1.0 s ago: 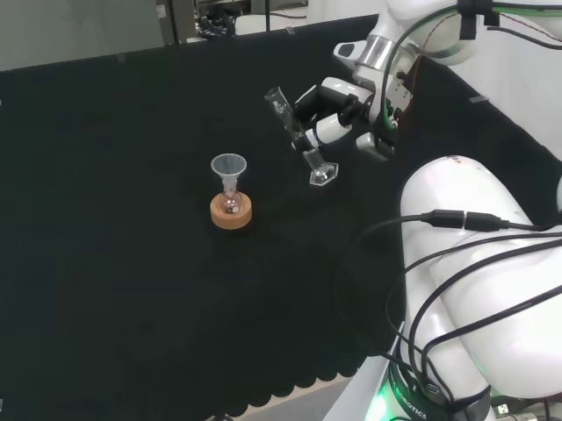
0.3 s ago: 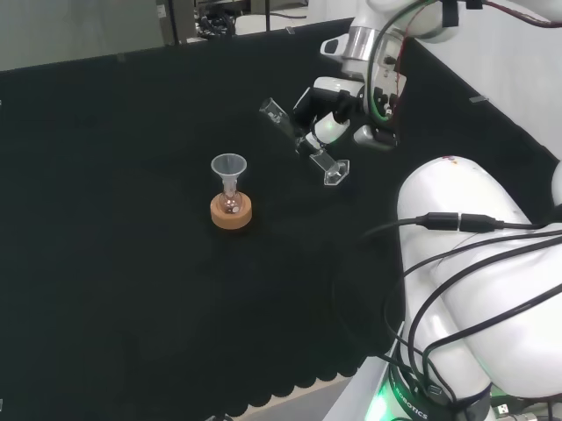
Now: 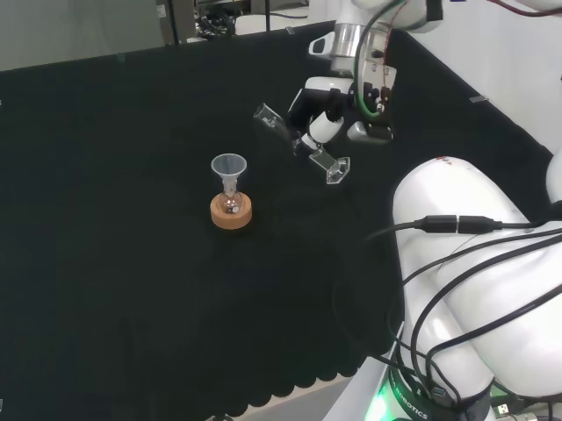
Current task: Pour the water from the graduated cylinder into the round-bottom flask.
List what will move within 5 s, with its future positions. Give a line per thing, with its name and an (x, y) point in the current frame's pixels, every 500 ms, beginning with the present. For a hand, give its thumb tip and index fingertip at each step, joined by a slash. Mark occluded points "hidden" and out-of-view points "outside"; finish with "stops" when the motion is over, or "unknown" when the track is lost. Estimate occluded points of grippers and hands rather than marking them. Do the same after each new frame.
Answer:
clear graduated cylinder: (300, 142) (294, 149) (291, 156) (290, 158) (289, 157) (287, 155) (286, 153) (288, 153) (291, 151) stops
black and white robot hand: (299, 149)/(284, 131) (294, 156)/(277, 139) (292, 162)/(276, 147) (291, 164)/(276, 151) (290, 163)/(274, 151) (286, 161)/(272, 150) (283, 160)/(270, 149) (286, 159)/(273, 148) (289, 157)/(275, 147) stops

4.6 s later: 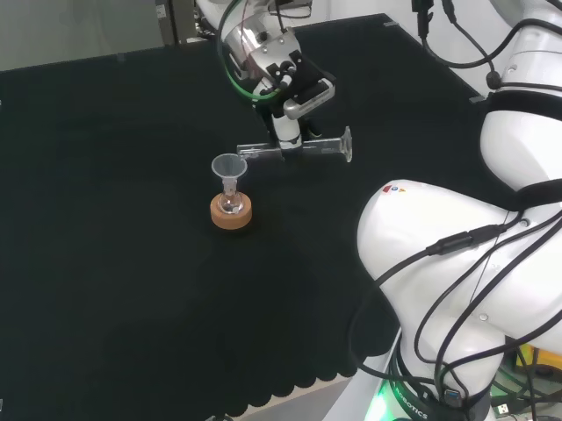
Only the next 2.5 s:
clear graduated cylinder: (295, 148) (290, 148) (286, 147) (281, 146) stops
black and white robot hand: (292, 154)/(278, 145) (288, 154)/(274, 144) (284, 153)/(270, 144) (279, 153)/(265, 144) stops

